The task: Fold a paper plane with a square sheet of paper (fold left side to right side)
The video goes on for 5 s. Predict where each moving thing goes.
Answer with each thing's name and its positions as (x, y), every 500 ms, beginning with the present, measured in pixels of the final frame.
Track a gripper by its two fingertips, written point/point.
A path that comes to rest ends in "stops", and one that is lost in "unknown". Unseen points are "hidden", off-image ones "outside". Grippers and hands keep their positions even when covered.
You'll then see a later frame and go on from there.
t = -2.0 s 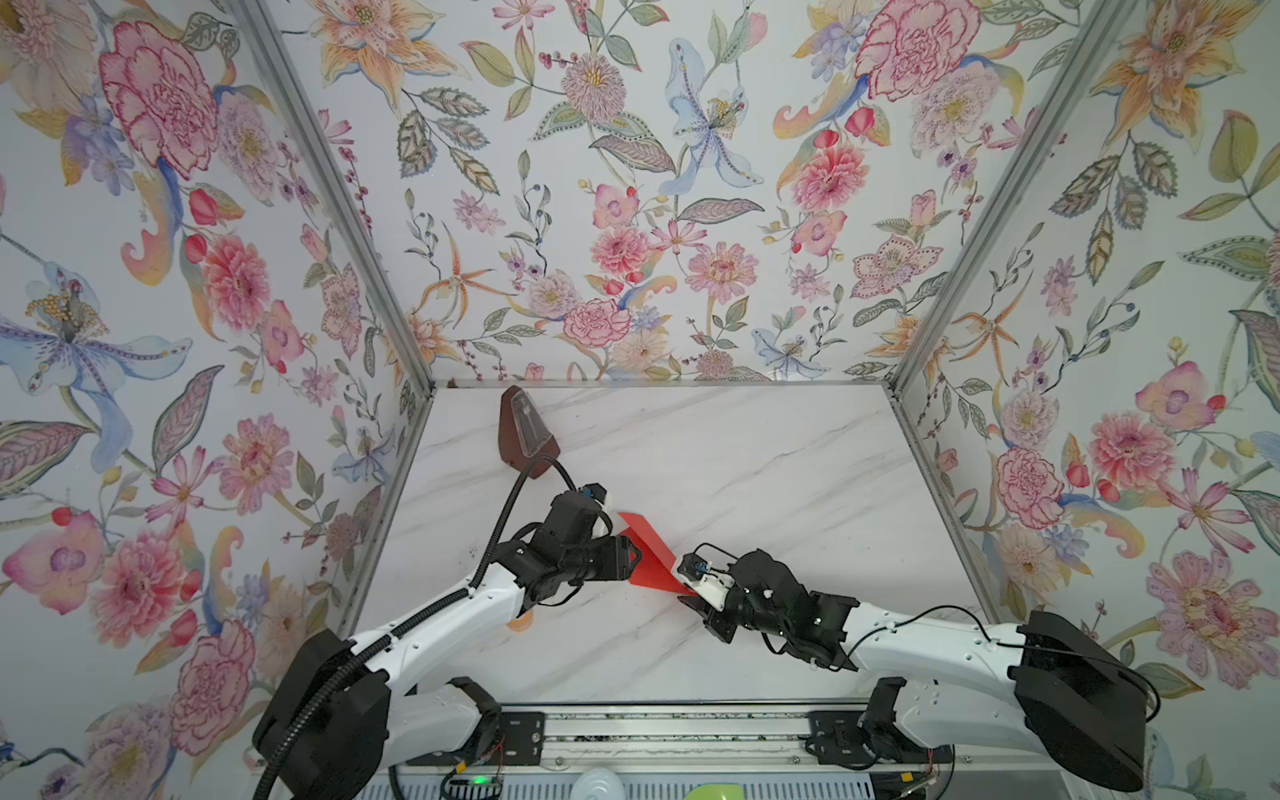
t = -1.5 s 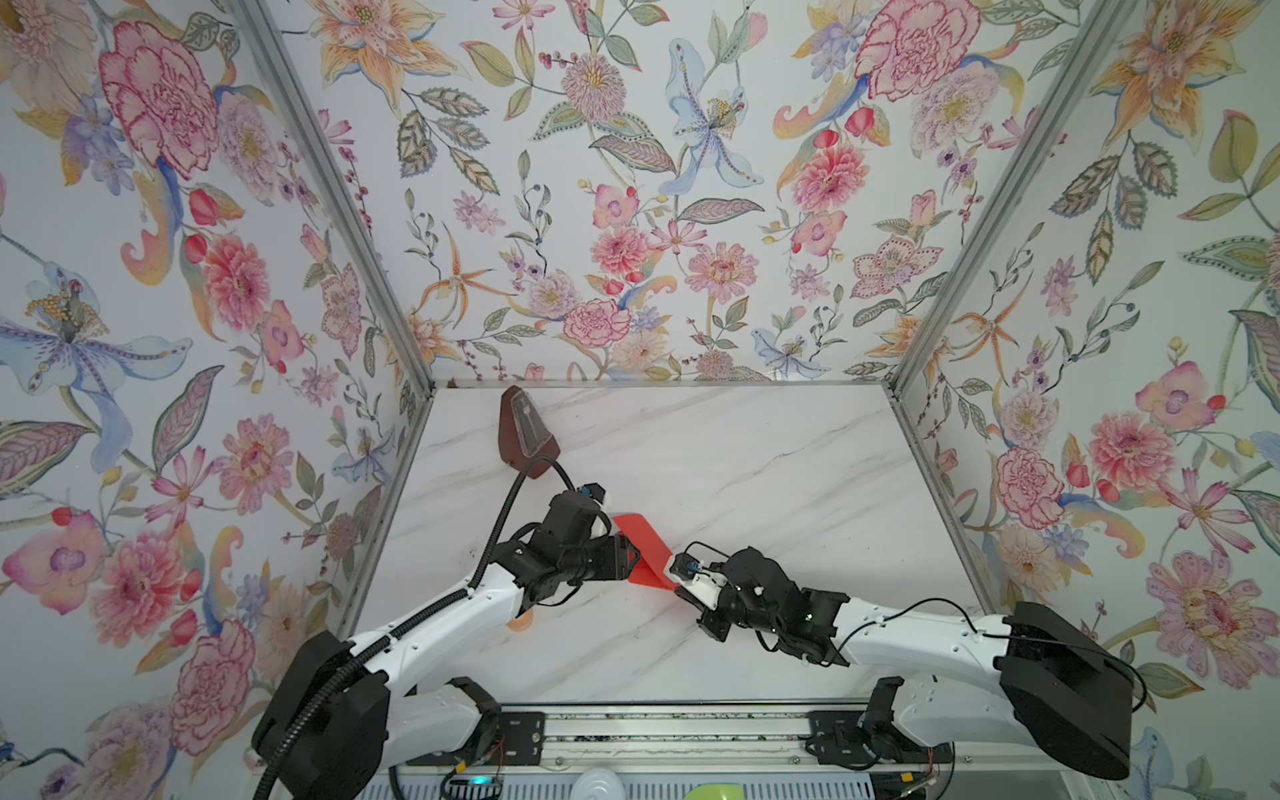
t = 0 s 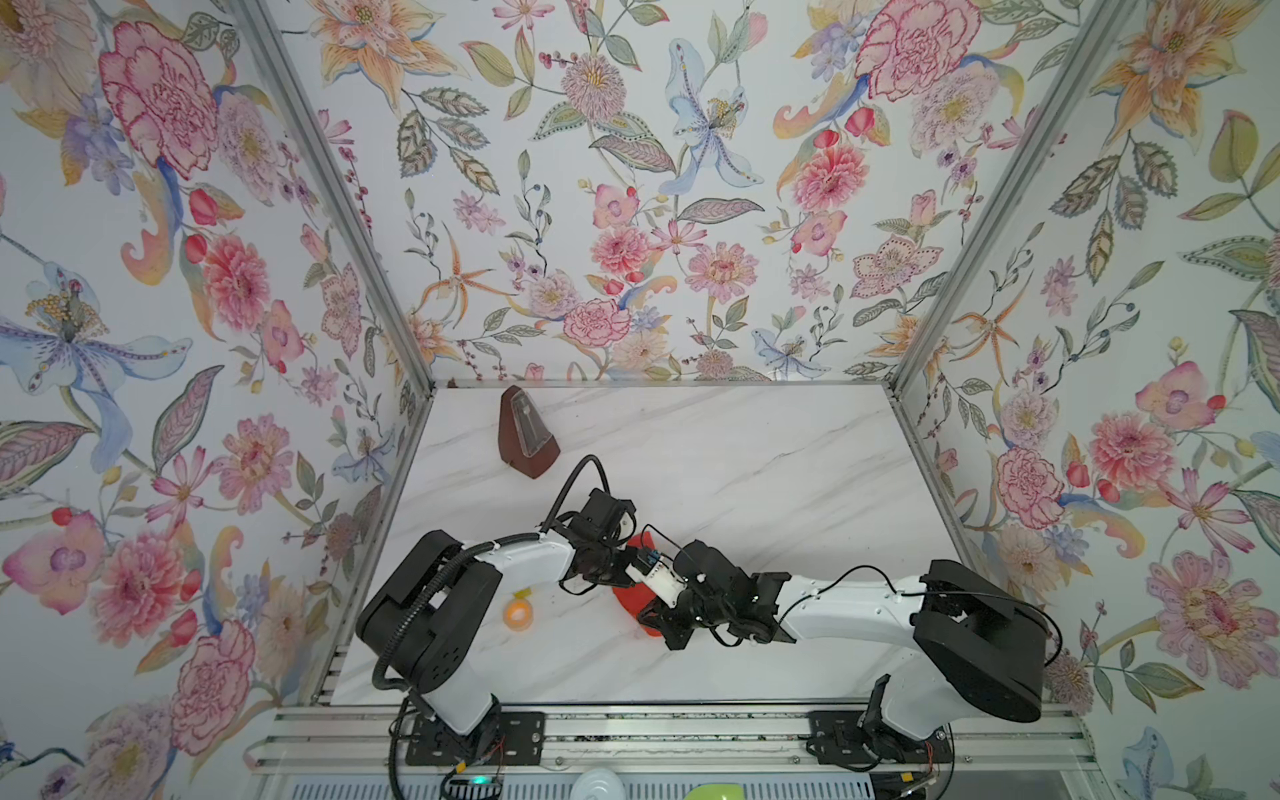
robot's left gripper: (638, 576)/(641, 576) (642, 575)/(644, 575) (642, 575)/(644, 575) (642, 575)/(643, 576) (641, 564)/(645, 564) (650, 557)/(654, 557) (654, 557)/(657, 557) (655, 557)/(657, 557) (655, 557)/(657, 557) (649, 534)/(653, 535) (649, 583)/(653, 583)
robot's right gripper: (638, 620)/(638, 620) (647, 595)/(647, 595) (657, 586)/(657, 586) stops

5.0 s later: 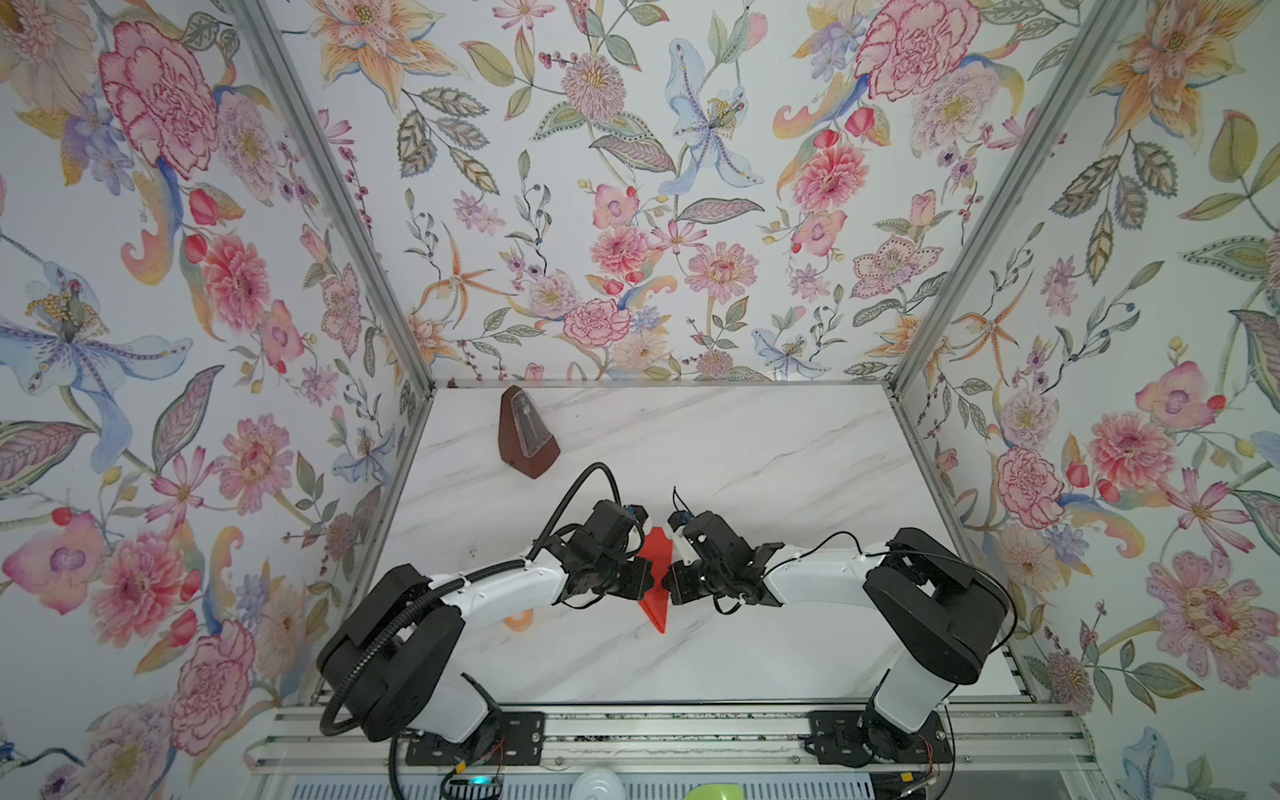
robot's right gripper: (663, 585)/(663, 585) (663, 584)/(663, 584) (662, 580)/(672, 577) (655, 587)/(655, 587) (637, 599)/(638, 599) (643, 607)/(643, 607) (656, 619)/(656, 619) (664, 590)/(673, 593) stops

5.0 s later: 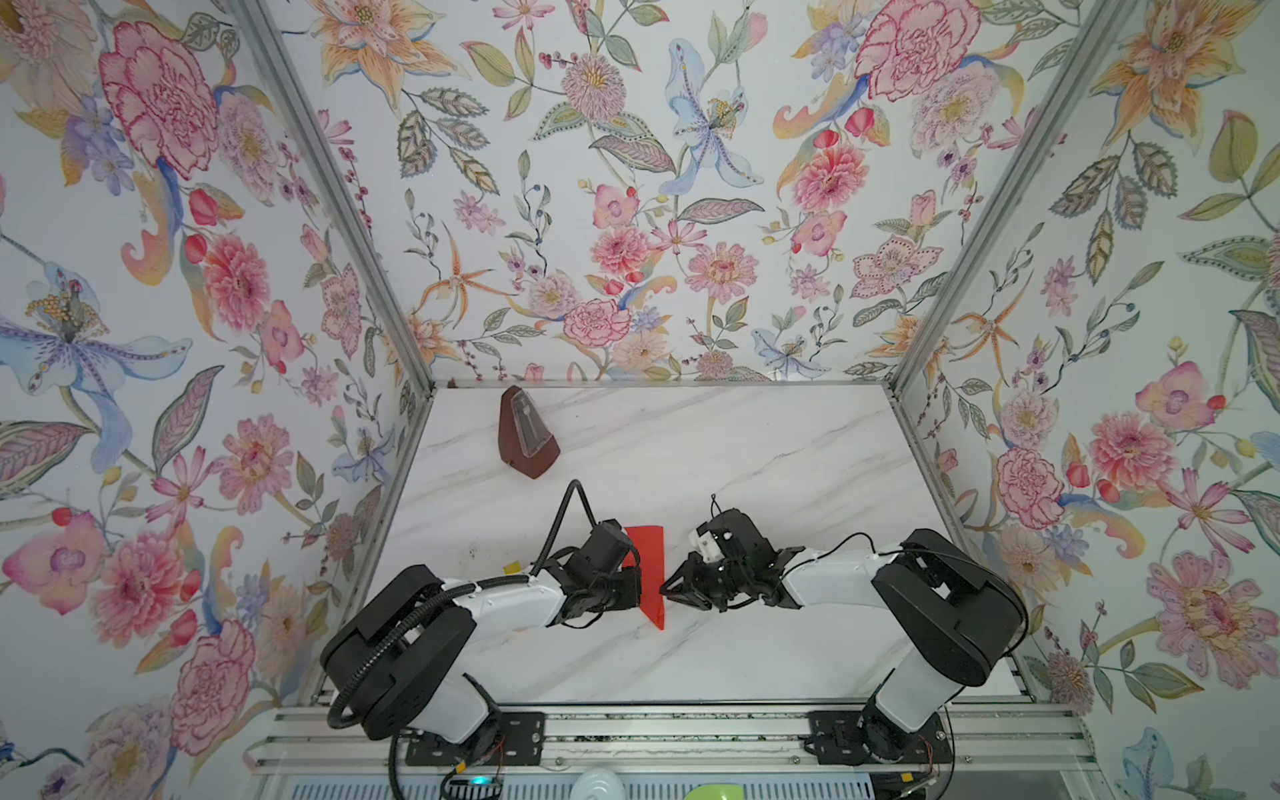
robot's left gripper: (637, 592)/(637, 592) (637, 592)/(637, 592) (637, 592)/(637, 592) (638, 591)/(638, 591) (638, 591)/(638, 591) (641, 545)/(647, 545) (655, 555)/(659, 556) (658, 560)/(661, 560) (659, 559)/(661, 560) (657, 560)/(659, 560) (643, 558)/(645, 558)

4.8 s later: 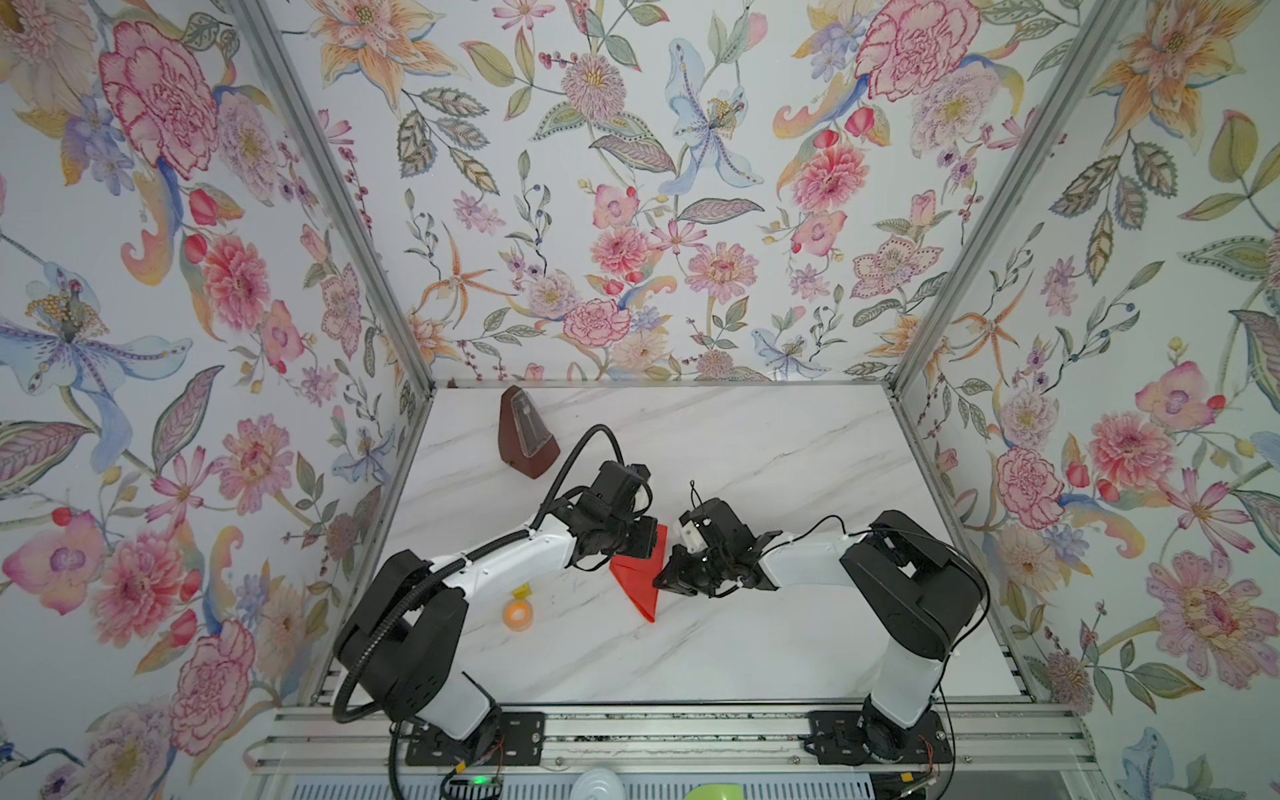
robot's left gripper: (652, 540)/(656, 541) (632, 584)/(632, 584) (630, 585)/(630, 585) (635, 582)/(635, 582) (636, 581)/(636, 581) (636, 581)/(636, 581) (636, 582)/(636, 582) (636, 582)/(636, 582) (633, 583)/(633, 583) (631, 584)/(631, 584) (619, 584)/(619, 584)
robot's right gripper: (654, 585)/(654, 585) (653, 585)/(653, 585) (653, 584)/(653, 584) (659, 578)/(665, 580) (636, 586)/(636, 586) (641, 595)/(641, 595) (646, 601)/(646, 601) (655, 624)/(655, 624) (655, 621)/(655, 621) (645, 605)/(645, 605) (648, 605)/(648, 605)

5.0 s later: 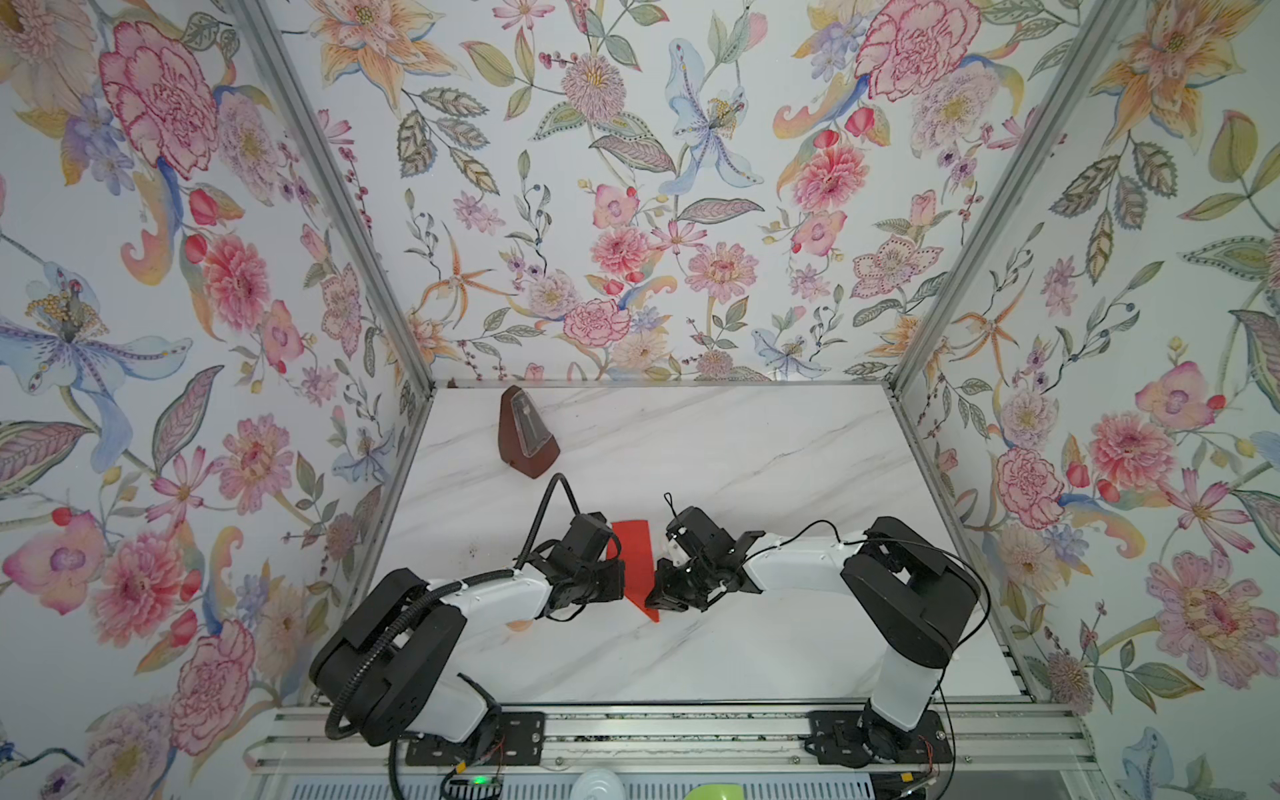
robot's left gripper: (619, 584)/(619, 584) (593, 569)/(593, 569) (598, 566)/(614, 563) (614, 576)/(632, 572) (605, 576)/(627, 570) (617, 578)/(634, 573) (626, 579)/(634, 576) (627, 584)/(629, 584) (635, 582)/(636, 581) stops
robot's right gripper: (648, 605)/(648, 605) (648, 605)/(648, 605) (653, 603)/(654, 603) (655, 605)/(655, 605) (655, 603)/(655, 603) (656, 603)/(656, 603) (656, 603)/(656, 603) (660, 592)/(662, 593) (664, 575)/(673, 580) (657, 578)/(664, 583) (658, 593)/(663, 597)

